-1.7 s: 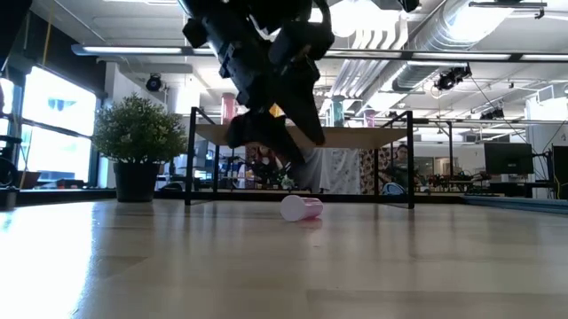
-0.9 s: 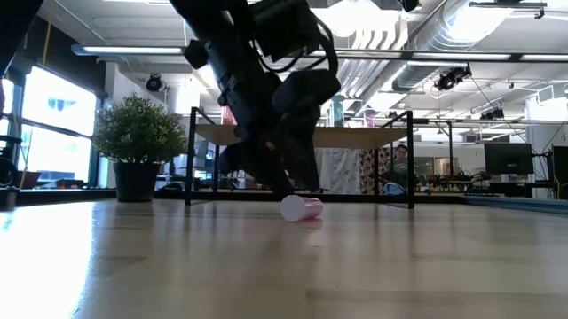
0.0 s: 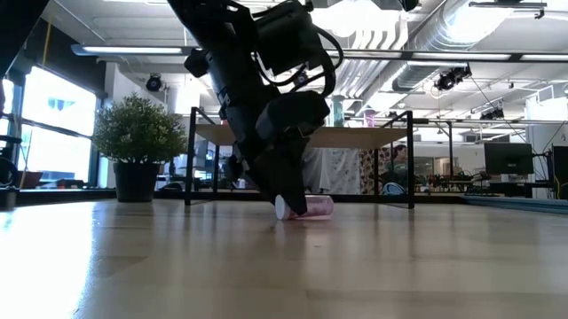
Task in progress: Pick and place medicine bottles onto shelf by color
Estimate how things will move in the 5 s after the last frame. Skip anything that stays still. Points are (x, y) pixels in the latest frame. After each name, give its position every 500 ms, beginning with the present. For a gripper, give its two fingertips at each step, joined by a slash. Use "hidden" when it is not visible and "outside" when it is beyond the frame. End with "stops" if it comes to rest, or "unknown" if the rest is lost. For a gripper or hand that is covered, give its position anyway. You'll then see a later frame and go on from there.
pink medicine bottle: (304, 207) (267, 167) (232, 103) (206, 69) (181, 59) (179, 53) (203, 33) (222, 19) (228, 16) (233, 14) (236, 18)
robot's left gripper: (289, 219)/(297, 218) (260, 198)/(262, 195) (226, 115)/(221, 108) (208, 73)/(202, 64) (177, 76)/(168, 67) (178, 67)/(162, 65) (208, 45)/(192, 50) (231, 26)/(217, 36) (242, 15)/(229, 27) (242, 16)/(228, 27) (247, 12)/(225, 31)
robot's right gripper: outside outside outside outside outside/(272, 23) outside/(230, 31) outside/(228, 39) outside/(230, 38) outside/(230, 29) (227, 4)/(229, 23) (226, 9)/(229, 26)

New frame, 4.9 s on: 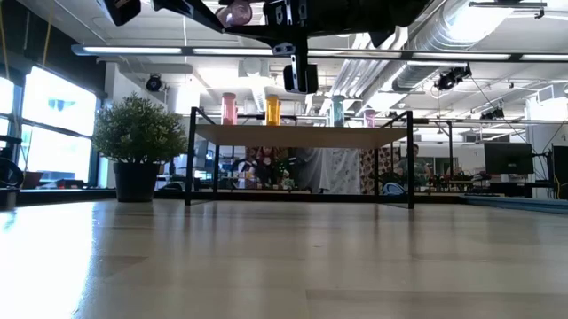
pink medicine bottle: (233, 15) (244, 28) (268, 39) (337, 23) (390, 3) (395, 15) (399, 26) (383, 50) (376, 85) (380, 102) (382, 110)
robot's left gripper: (246, 13)/(226, 30) (245, 11)/(223, 32) (226, 11)/(208, 25) (223, 19)/(217, 23) (221, 34)/(222, 33) (221, 42)/(224, 42) (226, 41)/(229, 42) (223, 36)/(226, 39) (213, 25)/(216, 27) stops
robot's right gripper: (227, 7)/(229, 25) (226, 18)/(229, 34) (256, 38)/(261, 52) (319, 19)/(324, 28) (380, 4)/(384, 8) (402, 33)/(409, 35) (393, 32)/(401, 34) (372, 54)/(380, 57) (368, 94)/(377, 95) (375, 107)/(385, 107) (377, 116)/(388, 116)

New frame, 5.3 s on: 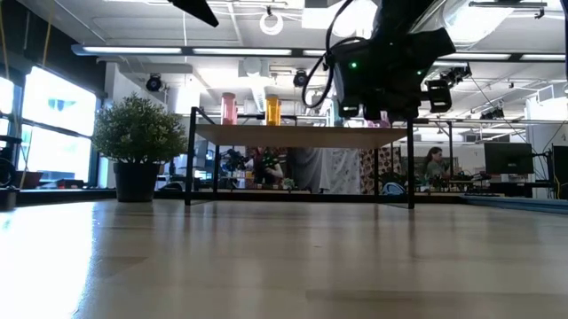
robot's right gripper: (376, 121)/(386, 121) (377, 124)/(387, 123) (376, 126)/(387, 126) (376, 130)/(392, 129) (375, 130)/(396, 129) (376, 128)/(399, 128) (377, 124)/(400, 124) (377, 118)/(400, 118) (371, 105)/(394, 104) (371, 88)/(393, 85) (371, 58)/(392, 54)

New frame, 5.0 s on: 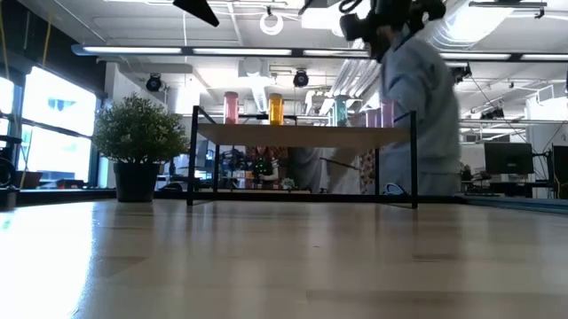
robot's right gripper: (371, 58)/(392, 54) (380, 42)/(393, 43) (407, 57)/(407, 70) (396, 78)/(393, 91) (391, 93)/(388, 100) (391, 99)/(388, 105) (387, 100)/(384, 104) (381, 103)/(378, 106) (395, 98)/(392, 102) (386, 108)/(384, 111) (385, 110)/(384, 112)

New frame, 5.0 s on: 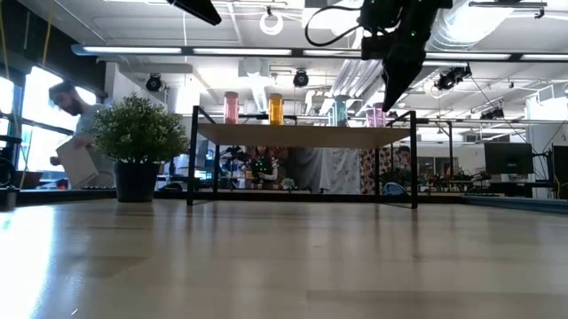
robot's right gripper: (385, 110)/(384, 112) (374, 74)/(380, 83) (393, 29)/(411, 48) (479, 21)/(519, 36) outside outside outside outside outside outside outside

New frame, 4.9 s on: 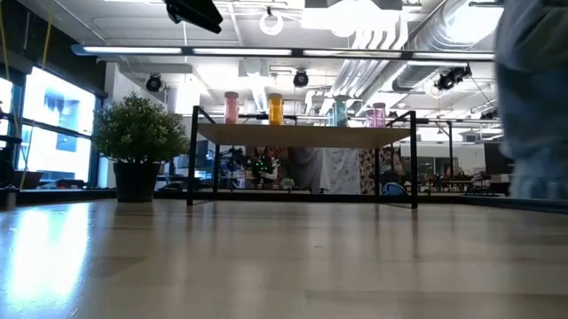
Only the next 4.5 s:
pink medicine bottle: hidden hidden (543, 39) (373, 27) (358, 14) (382, 12) (386, 43) (390, 74) (386, 95) (383, 104)
robot's right gripper: outside outside outside (357, 18)/(364, 22) (339, 21)/(347, 22) (385, 16)/(393, 17) (411, 59)/(417, 61) (394, 74)/(401, 76) (380, 95)/(387, 96) (381, 100)/(389, 101)

